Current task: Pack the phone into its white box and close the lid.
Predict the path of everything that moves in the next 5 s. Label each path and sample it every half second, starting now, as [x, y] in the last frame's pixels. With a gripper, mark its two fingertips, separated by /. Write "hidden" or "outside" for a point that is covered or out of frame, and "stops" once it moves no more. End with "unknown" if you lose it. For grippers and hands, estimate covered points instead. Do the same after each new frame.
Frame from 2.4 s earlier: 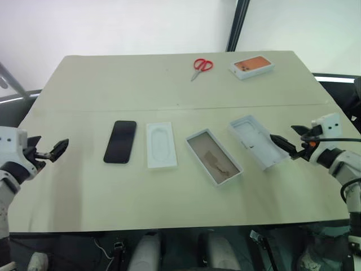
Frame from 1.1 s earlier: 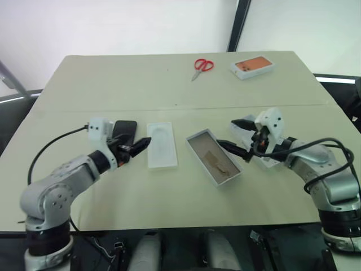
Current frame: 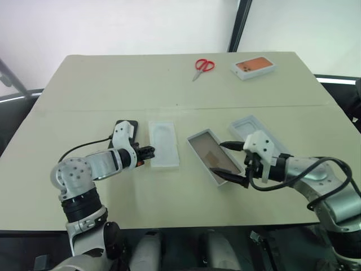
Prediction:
white insert tray: [164, 145] [159, 132] [159, 126] [159, 126] [155, 125] [158, 126] [170, 129] [181, 132] [186, 141] [188, 146] [188, 148]
white box base with brown interior: [214, 157] [214, 157] [214, 157] [220, 157] [205, 150] [188, 150] stops
left gripper: [155, 148]/[155, 156] [149, 137]/[148, 141] [150, 131]/[148, 134] [150, 131]/[148, 134] [146, 130]/[144, 133] [148, 130]/[147, 133] [159, 132]/[158, 135] [170, 134]/[169, 138] [175, 143]/[174, 146] [178, 147]/[177, 150] [179, 141]/[176, 144]
right gripper: [209, 168]/[219, 145] [222, 187]/[225, 158] [225, 192]/[224, 177] [221, 184]/[221, 180] [203, 176]/[203, 173] [192, 172]/[192, 166] [195, 166]/[197, 154] [198, 159]/[202, 141] [211, 159]/[216, 143] stops

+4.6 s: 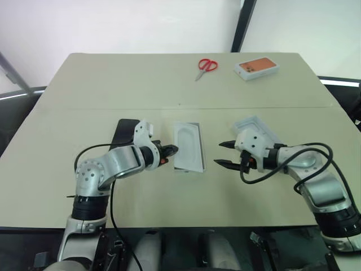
white insert tray: [188, 147] [188, 148] [183, 148] [184, 148] [184, 146] [182, 146] stops
left gripper: [178, 148]/[177, 151] [179, 139]/[176, 142] [149, 151]/[134, 142] [147, 180]/[136, 162] [153, 178]/[142, 160] [125, 139]/[105, 135] [112, 141]/[110, 145] [115, 141]/[111, 146] [119, 142]/[111, 147] [122, 143]/[112, 148] [129, 143]/[119, 149]
right gripper: [214, 160]/[219, 145] [211, 159]/[217, 143] [184, 141]/[186, 139] [175, 137]/[177, 135] [175, 136]/[177, 134] [162, 137]/[164, 135] [139, 148]/[140, 146] [137, 151]/[138, 149] [137, 152]/[139, 149] [138, 152]/[139, 150] [136, 154]/[137, 152]

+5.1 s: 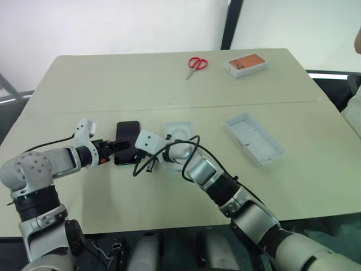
black smartphone: [127, 143] [129, 142] [128, 141] [129, 139] [128, 138] [129, 137] [133, 132] [153, 131] [174, 138] [180, 141] [185, 144]
left gripper: [131, 143]/[120, 150] [132, 142]/[121, 149] [137, 141]/[131, 151] [132, 143]/[128, 150] [127, 143]/[124, 148] [126, 143]/[124, 147] [130, 138]/[128, 142] [149, 137]/[147, 141] [169, 144]/[168, 149] [175, 146]/[174, 151] [180, 148]/[178, 152]
right gripper: [136, 155]/[137, 152] [136, 154]/[138, 152] [136, 154]/[138, 152] [136, 154]/[138, 152] [136, 155]/[138, 152] [136, 155]/[138, 152] [147, 147]/[148, 145] [172, 138]/[174, 136] [194, 138]/[195, 136] [198, 138]/[200, 136] [199, 137]/[200, 135]

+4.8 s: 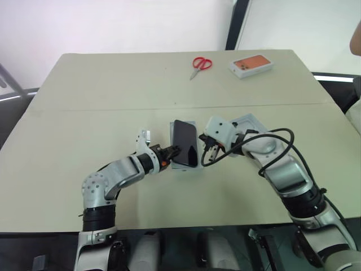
left gripper: [180, 148]/[179, 152] [179, 147]/[176, 152] [177, 147]/[173, 152] [178, 148]/[173, 153] [183, 151]/[176, 156] [165, 135]/[161, 140] [147, 143]/[142, 146] [153, 152]/[136, 148] [155, 151]/[140, 147] [157, 146]/[151, 143] [162, 148]/[159, 146]
right gripper: [199, 137]/[200, 135] [199, 137]/[200, 135] [199, 137]/[201, 135] [199, 146]/[201, 145] [196, 157]/[197, 155] [201, 147]/[203, 145] [201, 134]/[203, 133] [194, 140]/[196, 137] [196, 138]/[198, 136] [210, 132]/[212, 129] [211, 143]/[213, 141]

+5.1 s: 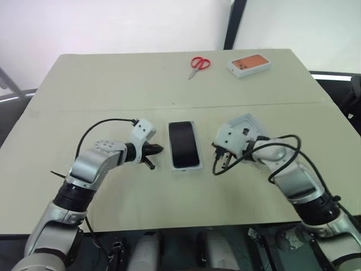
black smartphone: [184, 145] [187, 145] [201, 148] [208, 152] [212, 154] stops
white box base with brown interior: [186, 147] [188, 147] [202, 150] [209, 154] [213, 156] stops
white box lid with blue phone picture: [258, 141] [258, 141] [258, 141] [258, 141] [258, 141] [258, 141] [246, 137] [214, 126] [193, 135] [197, 148] [206, 155]
left gripper: [164, 148]/[160, 147] [172, 150]/[170, 149] [186, 152]/[184, 152] [192, 156]/[190, 155] [195, 158]/[192, 157] [185, 151]/[183, 150] [175, 141]/[173, 141] [163, 135]/[161, 135] [166, 134]/[164, 134] [184, 140]/[182, 140] [188, 140]/[185, 140]
right gripper: [212, 145]/[213, 143] [202, 155]/[204, 152] [217, 159]/[218, 156] [227, 162]/[230, 156] [234, 164]/[238, 153] [241, 156]/[250, 136] [232, 148]/[238, 131] [208, 135]/[211, 129] [188, 135]/[191, 134] [196, 132]/[199, 131] [219, 133]/[222, 132]

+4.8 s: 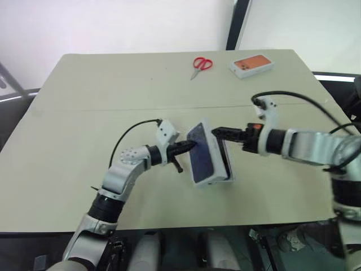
white box lid with blue phone picture: [206, 153] [204, 157] [204, 159] [208, 156] [213, 153] stops
left gripper: [196, 143]/[194, 143] [175, 137]/[172, 137] [177, 149]/[174, 148] [188, 157]/[186, 155] [194, 152]/[191, 151] [196, 149]/[194, 148] [196, 149]/[194, 148] [197, 147]/[195, 146] [197, 146]/[195, 145] [197, 148]/[195, 147] [196, 150]/[194, 150]
right gripper: [212, 132]/[215, 130] [231, 135]/[233, 133] [229, 140]/[231, 138] [224, 145]/[226, 143] [228, 147]/[229, 145] [229, 151]/[231, 149] [228, 156]/[229, 154] [228, 157]/[229, 154] [228, 156]/[229, 154] [235, 148]/[236, 146] [238, 142]/[239, 140]

